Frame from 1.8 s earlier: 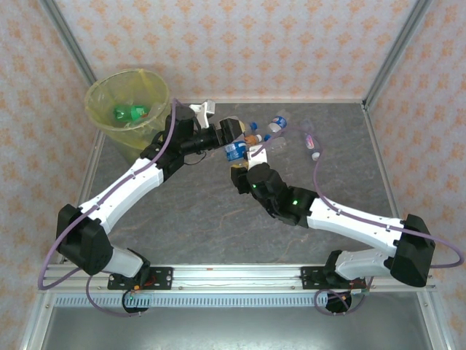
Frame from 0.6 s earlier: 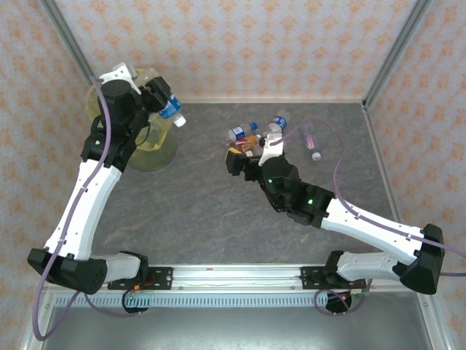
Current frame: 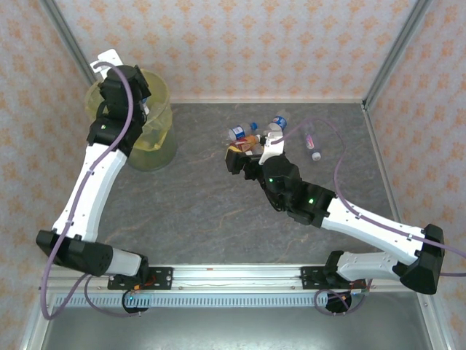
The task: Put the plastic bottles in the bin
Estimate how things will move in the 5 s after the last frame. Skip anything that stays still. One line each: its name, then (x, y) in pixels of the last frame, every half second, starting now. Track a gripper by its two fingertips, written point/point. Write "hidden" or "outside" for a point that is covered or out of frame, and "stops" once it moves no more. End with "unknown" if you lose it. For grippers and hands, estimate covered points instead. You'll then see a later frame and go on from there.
clear unlabeled bottle: (268, 148) (268, 148) (268, 148) (268, 148) (268, 148) (268, 148) (269, 149) (279, 153) (285, 155) stops
left gripper: (143, 77)/(128, 85) (126, 71)/(109, 79) (134, 70)/(111, 77) (174, 85)/(151, 91) (208, 111)/(189, 117) (211, 129)/(195, 135) (204, 132)/(188, 138) (205, 133)/(189, 138) (207, 133)/(191, 139) stops
right gripper: (231, 148)/(265, 140) (232, 147)/(267, 139) (232, 147)/(267, 139) (248, 141)/(282, 138) (263, 143)/(292, 144) (261, 143)/(283, 151) (256, 142)/(272, 153) (264, 151)/(279, 159) (270, 158)/(285, 164) (271, 162)/(285, 166) (272, 166)/(285, 168)

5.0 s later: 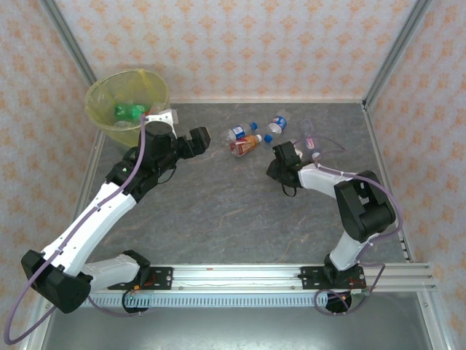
clear unlabeled bottle: (284, 156) (284, 156) (277, 149) (249, 144) (220, 138) (198, 128) (180, 115) (163, 102) (138, 96) (108, 93) (122, 97)
left gripper: (209, 133)/(193, 139) (209, 133)/(193, 139) (204, 128)/(189, 135) (209, 128)/(195, 135) (214, 128)/(201, 135) (205, 119)/(193, 126) (186, 105)/(174, 112) (168, 90)/(155, 98) (137, 84)/(127, 95) (100, 79)/(93, 95) (103, 71)/(88, 94)
right gripper: (272, 166)/(285, 168) (273, 167)/(285, 169) (269, 163)/(280, 163) (245, 164)/(256, 162) (221, 164)/(232, 160) (212, 163)/(230, 157) (214, 159)/(243, 153) (216, 156)/(255, 148) (220, 153)/(261, 146) (226, 150)/(265, 144) (232, 146)/(269, 141)

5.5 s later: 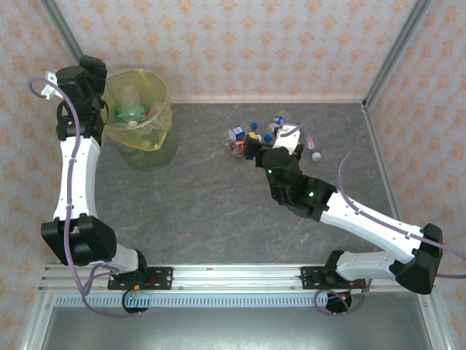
clear bottle with pink label: (310, 139) (310, 139) (310, 139) (310, 139) (310, 139) (309, 139) (309, 139) (309, 139) (309, 139) (310, 129) (285, 123)
left gripper: (103, 63)/(82, 84) (150, 81)/(131, 97) (197, 99)/(180, 110) (219, 107)/(202, 116) (223, 108)/(207, 118) (227, 108)/(211, 118) (228, 107)/(212, 118) (225, 108)/(209, 118) (220, 107)/(204, 116) (222, 105)/(205, 115) (234, 103)/(218, 114)
right gripper: (250, 134)/(282, 133) (272, 134)/(300, 135) (294, 135)/(318, 138) (302, 135)/(323, 139) (300, 135)/(319, 139) (300, 137)/(317, 140) (300, 139)/(315, 142) (301, 142)/(315, 145) (300, 143)/(314, 146) (301, 136)/(315, 138) (276, 137)/(291, 136)

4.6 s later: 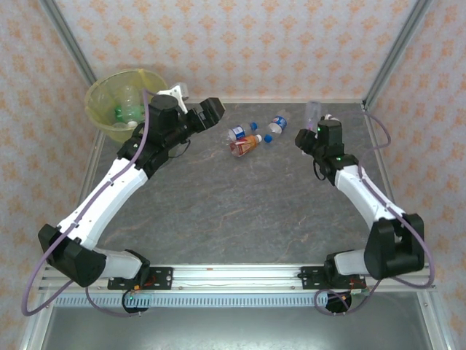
clear bottle with pink label: (310, 127) (278, 122) (266, 126) (254, 127) (243, 118) (231, 110) (202, 98) (151, 90) (128, 89) (136, 92) (143, 97)
left gripper: (222, 104)/(205, 114) (237, 102)/(221, 114) (252, 106)/(239, 118) (262, 108)/(251, 119) (247, 98)/(237, 108) (232, 89)/(222, 98) (201, 78)/(190, 86) (146, 75)/(135, 85) (123, 74)/(111, 85) (135, 73)/(121, 84) (145, 71)/(127, 82)
right gripper: (301, 134)/(315, 136) (270, 137)/(285, 136) (260, 141)/(275, 140) (251, 145)/(267, 142) (250, 143)/(272, 139) (248, 142)/(277, 136) (247, 142)/(279, 136) (245, 136)/(276, 132) (242, 130)/(273, 126) (239, 127)/(270, 123) (237, 124)/(269, 121)

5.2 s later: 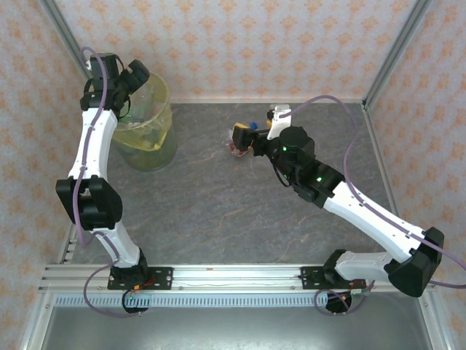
Pepsi bottle with blue cap: hidden hidden hidden (277, 125) (278, 125) (279, 125) (285, 132) (291, 138) (284, 135) (266, 140) (257, 142)
left gripper: (146, 68)/(122, 77) (158, 68)/(134, 78) (186, 91)/(164, 99) (194, 103)/(175, 111) (198, 101)/(179, 110) (202, 100)/(184, 109) (203, 99)/(185, 108) (205, 98)/(186, 107) (212, 101)/(194, 111) (221, 103)/(205, 115) (247, 117)/(235, 128)
right gripper: (237, 124)/(270, 121) (238, 121)/(269, 118) (249, 119)/(276, 120) (260, 121)/(281, 125) (264, 122)/(282, 128) (268, 124)/(284, 130) (275, 131)/(290, 136) (282, 137)/(296, 141) (273, 136)/(290, 138) (253, 143)/(273, 144) (245, 148)/(264, 148)

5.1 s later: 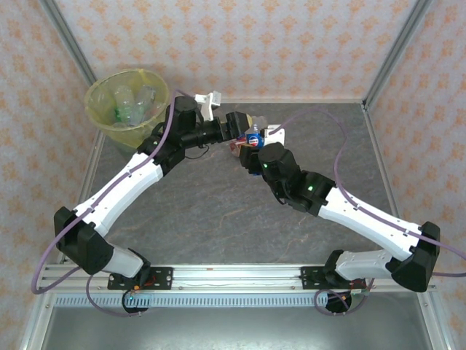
Pepsi bottle with blue cap: (256, 142) (254, 141) (254, 138) (230, 127) (186, 109) (143, 92) (109, 89) (105, 94) (112, 105) (114, 106) (116, 108)
left gripper: (250, 119)/(240, 130) (258, 124)/(249, 132) (262, 125)/(255, 131) (235, 113)/(227, 121) (189, 95)/(179, 104) (142, 77)/(130, 87) (107, 73)/(96, 84) (103, 72)/(88, 83) (126, 80)/(104, 88) (170, 93)/(150, 101) (213, 106)/(197, 113)
right gripper: (244, 148)/(264, 148) (242, 147)/(263, 147) (240, 146)/(267, 143) (237, 142)/(270, 137) (235, 136)/(268, 132) (232, 130)/(267, 128) (219, 126)/(254, 123) (214, 122)/(248, 118) (220, 119)/(253, 116) (231, 122)/(260, 120) (241, 125)/(268, 125)

